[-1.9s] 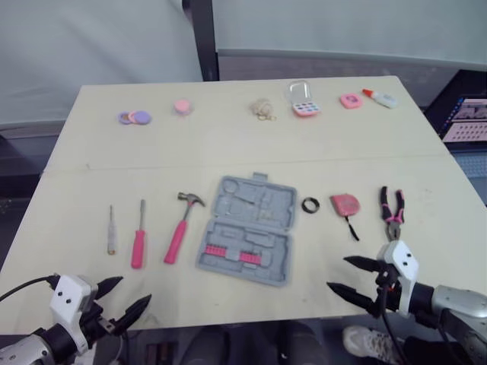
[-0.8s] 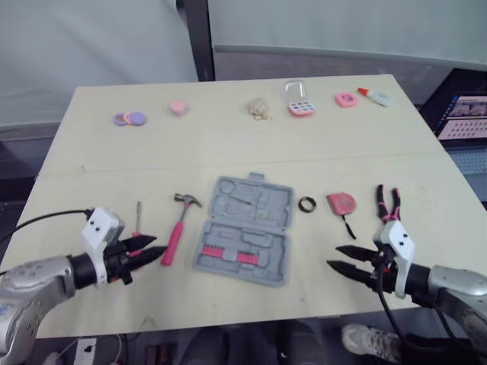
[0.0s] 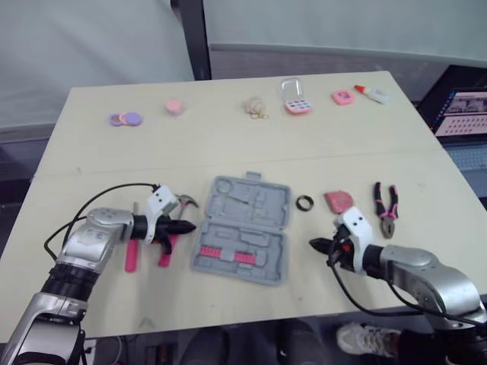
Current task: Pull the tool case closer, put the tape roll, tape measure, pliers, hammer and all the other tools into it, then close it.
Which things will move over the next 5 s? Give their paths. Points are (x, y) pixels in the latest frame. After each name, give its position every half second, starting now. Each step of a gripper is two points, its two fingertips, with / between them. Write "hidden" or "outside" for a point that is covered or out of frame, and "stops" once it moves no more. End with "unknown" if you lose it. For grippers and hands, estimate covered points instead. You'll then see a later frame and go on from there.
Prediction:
grey tool case: (242, 230) (241, 230) (242, 230) (245, 234) (247, 246) (248, 265) (250, 274) (251, 279) stops
left gripper: (195, 225)/(196, 227) (201, 222)/(201, 225) (210, 217)/(210, 220) (211, 225)/(211, 227) (210, 239)/(210, 241) (209, 258)/(209, 261) (210, 268)/(210, 271) (210, 274)/(210, 277) (209, 276)/(209, 278) (209, 276)/(209, 279) (197, 275)/(198, 278)
right gripper: (310, 241)/(309, 243) (300, 237)/(300, 240) (290, 231)/(290, 233) (285, 232)/(285, 234) (283, 241)/(283, 243) (284, 257)/(284, 259) (287, 264)/(287, 267) (288, 268)/(288, 270) (287, 269)/(287, 271) (286, 270)/(286, 272) (298, 270)/(298, 272)

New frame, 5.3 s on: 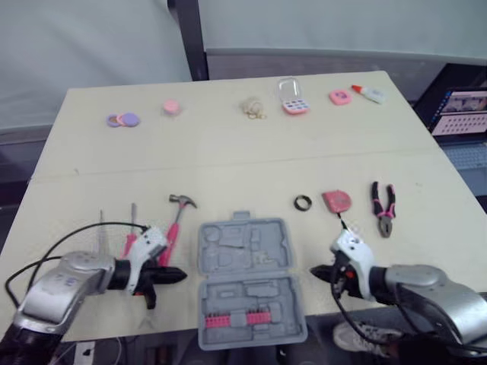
black tape roll: (302, 202) (302, 202) (303, 203) (305, 204) (306, 205) (301, 204) (299, 204) (297, 204) (297, 208) (300, 217) (275, 224)
left gripper: (186, 274)/(187, 276) (152, 272)/(154, 275) (155, 267)/(160, 283) (158, 262)/(165, 291) (161, 256)/(171, 299) (167, 262)/(183, 297) (168, 257)/(186, 291) (169, 258)/(189, 292) (170, 259)/(191, 293) (153, 261)/(173, 293) (132, 277)/(148, 316)
right gripper: (310, 269)/(310, 271) (331, 282)/(331, 284) (337, 263)/(335, 275) (343, 243)/(338, 265) (348, 224)/(342, 255) (323, 207)/(319, 236) (299, 200)/(301, 228) (293, 203)/(295, 227) (293, 207)/(294, 215) (298, 218)/(298, 224) (272, 227)/(271, 233)

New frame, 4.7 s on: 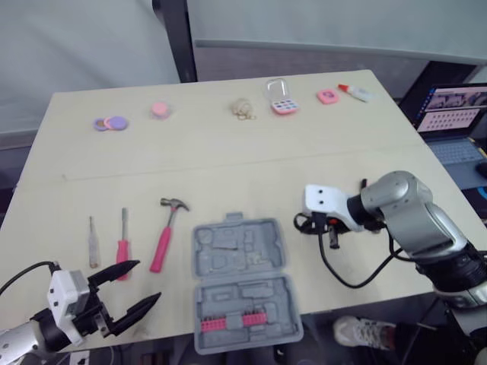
black tape roll: (303, 222) (256, 226) (223, 233) (207, 236) (203, 236) stops
left gripper: (141, 261)/(161, 293) (126, 288)/(139, 332) (130, 293)/(141, 340) (135, 295)/(145, 344) (137, 297)/(149, 346) (138, 298)/(151, 347) (141, 297)/(153, 346) (144, 294)/(157, 341) stops
right gripper: (301, 224)/(300, 230) (253, 229)/(252, 235) (220, 235)/(219, 241) (203, 237)/(203, 243) (199, 237)/(199, 244) (196, 234)/(197, 248) (195, 230)/(195, 250) (200, 225)/(194, 240) (200, 225)/(194, 238) (198, 229)/(194, 241) (196, 232)/(195, 244)

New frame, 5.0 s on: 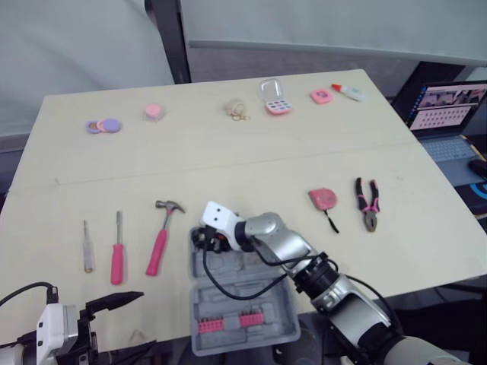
black tape roll: (201, 237) (202, 237) (207, 236) (211, 235) stops
pink tape measure: (323, 200) (325, 201) (329, 202) (335, 203) (336, 204) (336, 205) (336, 205) (333, 204) (331, 204) (330, 208) (330, 227)
left gripper: (145, 294)/(157, 341) (146, 280)/(158, 325) (142, 276)/(154, 318) (131, 287)/(146, 321) (143, 278)/(157, 313) (162, 263)/(173, 302) (181, 249)/(189, 291) (182, 250)/(193, 291) (183, 252)/(194, 294) (183, 253)/(194, 296) (183, 260)/(193, 303)
right gripper: (196, 232)/(195, 244) (196, 219)/(191, 233) (283, 231)/(277, 245) (335, 261)/(323, 285) (348, 253)/(331, 275) (354, 236)/(335, 251) (361, 219)/(338, 227) (348, 207)/(324, 224) (344, 209)/(325, 220) (336, 221)/(332, 224) (332, 242)/(329, 246)

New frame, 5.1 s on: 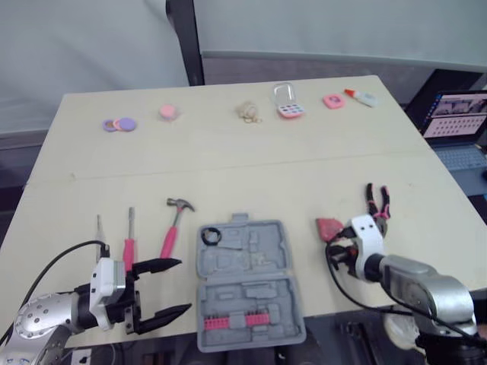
pink tape measure: (330, 231) (327, 255) (326, 264) (326, 269) (326, 274) (327, 275) (328, 275) stops
left gripper: (183, 262)/(193, 304) (188, 262)/(193, 306) (189, 262)/(193, 307) (189, 263)/(193, 308) (189, 264)/(193, 309) (187, 265)/(191, 312) (184, 267)/(189, 315) (182, 268)/(187, 319) (182, 263)/(189, 314) (184, 262)/(191, 312) (185, 264)/(193, 314)
right gripper: (332, 246)/(328, 250) (332, 273)/(328, 277) (333, 279)/(323, 287) (334, 279)/(317, 293) (335, 280)/(312, 298) (336, 272)/(318, 296) (336, 261)/(328, 291) (336, 251)/(337, 286) (331, 255)/(332, 290) (328, 257)/(330, 290) (328, 257)/(329, 287)

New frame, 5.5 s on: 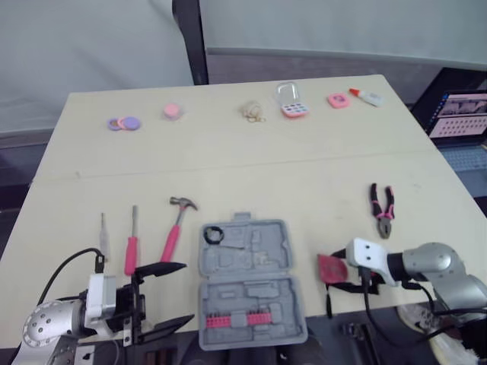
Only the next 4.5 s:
black tape roll: (214, 235) (210, 236) (207, 237) (203, 237) stops
pink tape measure: (333, 271) (306, 239) (281, 230) (270, 233) (263, 232) stops
left gripper: (187, 265)/(195, 315) (176, 255)/(185, 300) (172, 251)/(182, 295) (172, 254)/(182, 297) (172, 256)/(182, 300) (173, 255)/(184, 298) (175, 251)/(186, 293) (175, 250)/(186, 294) stops
right gripper: (327, 257)/(329, 284) (302, 226)/(305, 252) (278, 218)/(281, 243) (267, 221)/(269, 245) (260, 220)/(263, 245) (263, 217)/(264, 244) (269, 217)/(268, 238) (261, 210)/(258, 227) (264, 217)/(262, 231) (265, 220)/(263, 234)

